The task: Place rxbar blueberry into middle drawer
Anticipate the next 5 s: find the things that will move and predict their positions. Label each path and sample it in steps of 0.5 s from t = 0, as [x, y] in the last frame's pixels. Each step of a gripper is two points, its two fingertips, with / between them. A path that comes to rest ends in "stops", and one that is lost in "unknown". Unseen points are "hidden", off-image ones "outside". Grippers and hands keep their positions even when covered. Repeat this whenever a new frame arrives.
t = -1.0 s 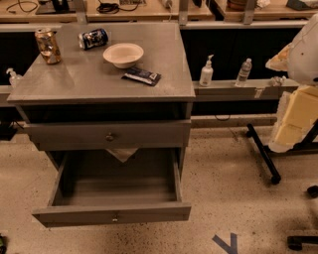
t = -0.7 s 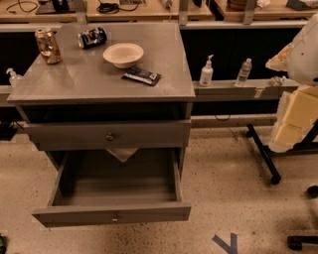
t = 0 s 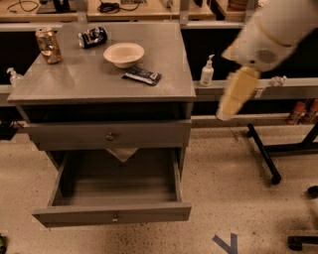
dark blue rxbar snack bar: [142, 76] [142, 76] [142, 76] [142, 76] [142, 76] [140, 77] [137, 80] [138, 77] [143, 66] [144, 71] [143, 74]
robot gripper with yellow fingers: [222, 117]/[223, 56] [176, 94]/[184, 45] [149, 80]/[163, 45] [141, 83]/[155, 52] [134, 85]/[147, 60] [129, 86]/[140, 67] [132, 83]/[136, 73] [133, 80]/[138, 69] [139, 71]/[142, 57] [141, 76]/[141, 60] [141, 79]/[141, 63]

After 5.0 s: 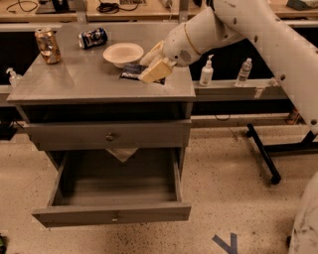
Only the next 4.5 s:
dark blue rxbar snack bar: [143, 74] [134, 103] [124, 134] [123, 147] [121, 153] [133, 164] [142, 171] [145, 175] [144, 178] [146, 185]
robot gripper with yellow fingers: [141, 79]/[141, 63] [133, 109]/[134, 93] [123, 141]/[125, 125] [121, 154]/[124, 139] [120, 160]/[122, 145] [132, 170]/[134, 155] [140, 177]/[141, 163] [144, 182]/[144, 168] [142, 184]/[143, 170] [142, 189]/[143, 167]

